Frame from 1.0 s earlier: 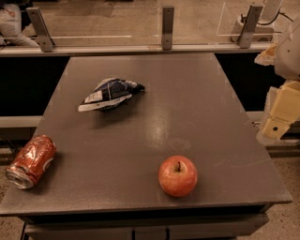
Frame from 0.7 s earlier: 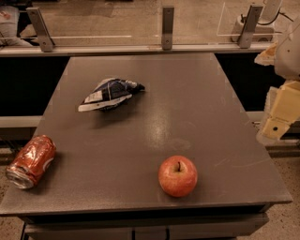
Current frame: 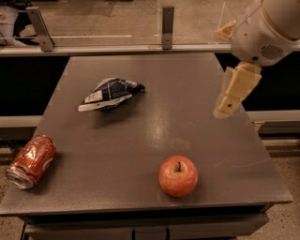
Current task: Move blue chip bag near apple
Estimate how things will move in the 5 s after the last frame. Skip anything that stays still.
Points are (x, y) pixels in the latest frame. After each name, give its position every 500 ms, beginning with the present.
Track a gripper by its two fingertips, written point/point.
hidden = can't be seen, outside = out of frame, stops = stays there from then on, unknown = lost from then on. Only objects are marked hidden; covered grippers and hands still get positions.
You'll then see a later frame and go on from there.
blue chip bag: (112, 95) (112, 95) (112, 95) (112, 95) (112, 95) (111, 92) (112, 93) (122, 86) (145, 91) (158, 97) (160, 96)
robot gripper: (219, 115)/(216, 33) (169, 105)/(159, 36) (125, 106)/(114, 46) (122, 101)/(113, 57) (120, 96)/(112, 68) (115, 87)/(113, 79) (114, 84)/(113, 80) (125, 74)/(124, 70) (150, 75)/(149, 69) (158, 79)/(158, 73) (161, 79)/(161, 73)

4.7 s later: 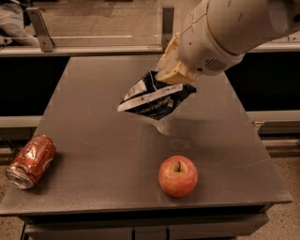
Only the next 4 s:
blue chip bag: (157, 96) (162, 96) (169, 99) (177, 105) (185, 110) (186, 112) (187, 114) stops
robot gripper: (158, 79)/(157, 73) (163, 79)/(162, 73) (171, 84)/(171, 78) (181, 92)/(181, 86) (191, 99)/(192, 94) (192, 117)/(198, 80) (192, 136)/(203, 65) (198, 151)/(212, 65) (214, 161)/(225, 91)

